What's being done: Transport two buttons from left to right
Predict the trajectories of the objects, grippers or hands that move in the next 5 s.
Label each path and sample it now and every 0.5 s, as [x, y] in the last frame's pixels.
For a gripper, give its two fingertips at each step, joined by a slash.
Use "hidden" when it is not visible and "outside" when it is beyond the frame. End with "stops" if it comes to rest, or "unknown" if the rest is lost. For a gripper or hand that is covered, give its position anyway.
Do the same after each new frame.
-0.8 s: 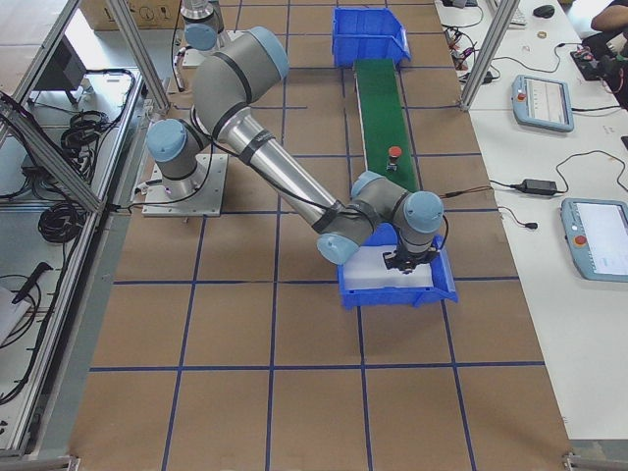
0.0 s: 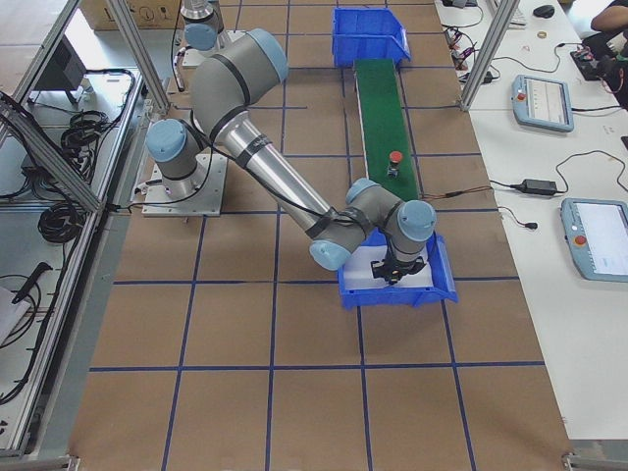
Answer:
red push button: [394, 163] hidden hidden hidden hidden [396, 184] [396, 187] [400, 188] [413, 186] [406, 218] [400, 241]
robot's right gripper: [387, 277]/[401, 275] [385, 269]/[415, 265] [390, 227]/[420, 221] [376, 192]/[407, 191] [381, 193]/[410, 193] [387, 186]/[416, 184] [385, 188]/[411, 186] [388, 196]/[402, 196] [408, 190]/[420, 188] [401, 233]/[414, 230] [389, 254]/[401, 252]

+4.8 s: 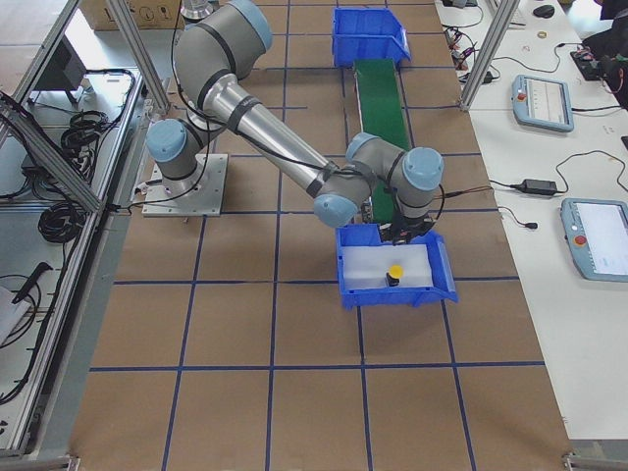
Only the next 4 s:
red push button: [402, 237] [396, 247] [390, 256] [386, 256] [381, 257] stops
robot's right gripper: [393, 249]/[405, 247] [388, 256]/[400, 255] [386, 258]/[399, 257] [378, 252]/[401, 250] [361, 206]/[386, 208] [330, 134]/[363, 146] [332, 76]/[355, 93] [339, 59]/[353, 75] [348, 54]/[357, 73]

